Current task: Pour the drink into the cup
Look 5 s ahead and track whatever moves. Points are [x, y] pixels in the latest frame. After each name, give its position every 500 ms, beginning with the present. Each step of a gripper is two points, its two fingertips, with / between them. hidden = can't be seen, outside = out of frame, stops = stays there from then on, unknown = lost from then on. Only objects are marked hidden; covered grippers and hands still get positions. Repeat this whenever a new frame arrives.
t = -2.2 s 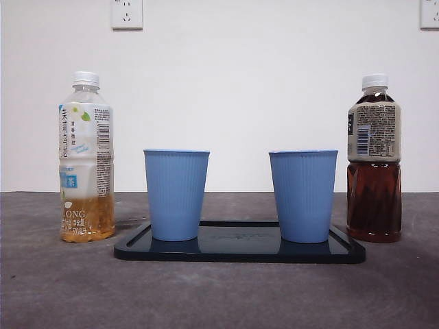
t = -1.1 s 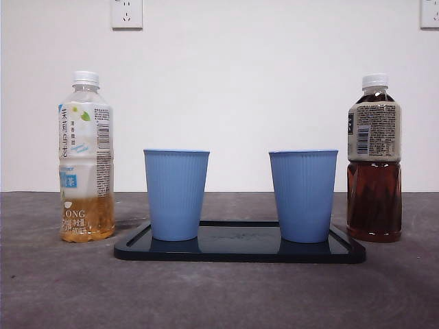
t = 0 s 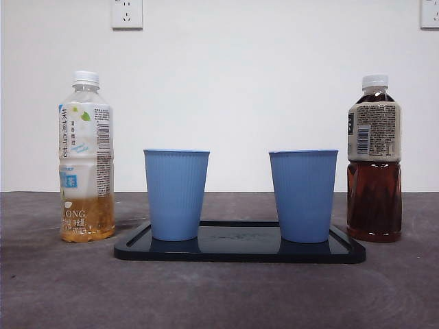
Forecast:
dark tea bottle: [374, 161] [374, 161] [374, 161] [374, 161] [374, 161] [375, 161] [387, 154] [404, 127] [413, 110] [417, 105] [407, 108]
right gripper: outside outside [398, 108]/[438, 130] [362, 151]/[414, 164] [348, 172]/[396, 181] [347, 177]/[389, 184] [361, 170]/[394, 174] [393, 152]/[419, 148] [420, 139]/[433, 128] [438, 129]/[438, 116] [435, 128]/[438, 115]

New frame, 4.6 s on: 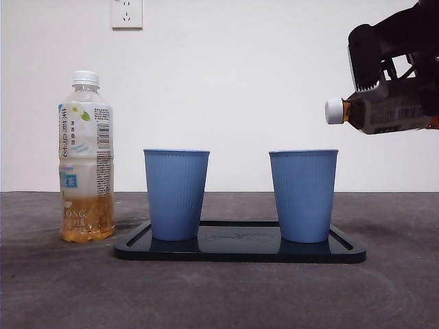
dark tea bottle: [414, 104] [405, 109] [403, 110] [400, 106] [389, 105] [387, 112] [382, 145] [375, 162] [379, 161] stops
left gripper: outside outside outside outside outside [22, 2]/[0, 38] [21, 4]/[0, 40] [19, 7]/[0, 43] [19, 8]/[0, 44] [15, 13]/[0, 49] [64, 98]/[14, 124]
right gripper: [438, 127]/[438, 114] [434, 129]/[438, 115] [433, 129]/[438, 115] [426, 132]/[438, 120] [384, 129]/[411, 119] [361, 133]/[395, 129] [356, 163]/[390, 164] [347, 178]/[388, 180] [347, 181]/[395, 181] [353, 183]/[404, 183] [364, 138]/[420, 146]

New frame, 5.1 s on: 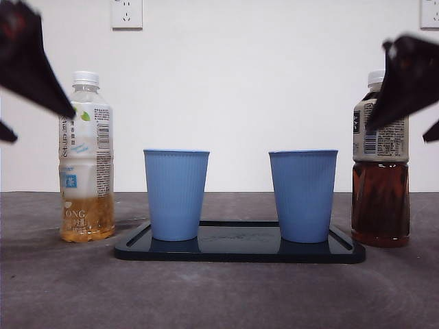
yellow tea bottle with white label: [86, 160] [86, 160] [86, 160] [85, 160] [82, 160] [71, 132] [57, 98] [56, 79] [69, 102] [75, 112] [74, 111]
left gripper: [74, 116]/[16, 139] [105, 163]/[46, 176] [118, 176]/[69, 183] [111, 182]/[71, 187] [104, 184]/[69, 187] [86, 160]/[55, 156] [55, 128]/[31, 114] [41, 107]/[22, 93] [44, 124]/[27, 109] [48, 131]/[31, 116] [46, 129]/[30, 115]
right gripper: [366, 128]/[423, 138] [371, 49]/[426, 80] [384, 23]/[437, 60] [385, 22]/[438, 60] [387, 26]/[438, 62] [388, 28]/[438, 64] [389, 32]/[438, 68] [390, 37]/[434, 75] [380, 23]/[417, 75] [375, 6]/[400, 64] [373, 0]/[394, 59]

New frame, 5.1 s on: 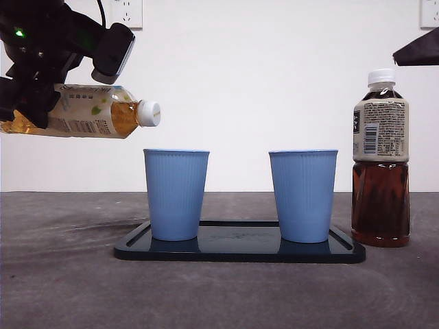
yellow tea bottle with white label: [73, 110] [76, 110] [86, 99] [91, 98] [90, 141] [95, 158] stops
left gripper: [45, 128]/[29, 114] [53, 130]/[36, 116] [84, 125]/[58, 116] [110, 127]/[72, 127] [111, 167]/[73, 170] [118, 182]/[76, 186] [103, 166]/[51, 171] [74, 136]/[11, 143] outside outside outside
right gripper: [373, 0]/[394, 59] [373, 0]/[394, 59] [374, 0]/[395, 61] [376, 0]/[399, 64] [377, 1]/[402, 68] [376, 2]/[403, 69] [376, 7]/[406, 71] [376, 14]/[411, 74] [379, 27]/[419, 78] [409, 69]/[436, 99] [414, 75]/[438, 103]

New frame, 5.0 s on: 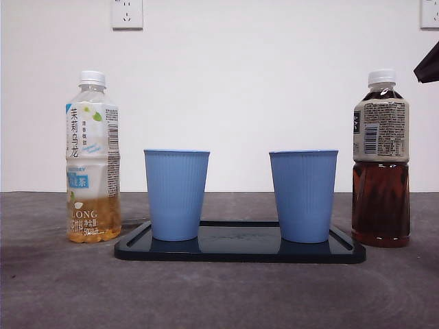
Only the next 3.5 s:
right gripper: [414, 75]/[438, 103] [414, 75]/[438, 103] [414, 75]/[438, 103] [415, 75]/[438, 103] [431, 69]/[438, 98] outside outside outside

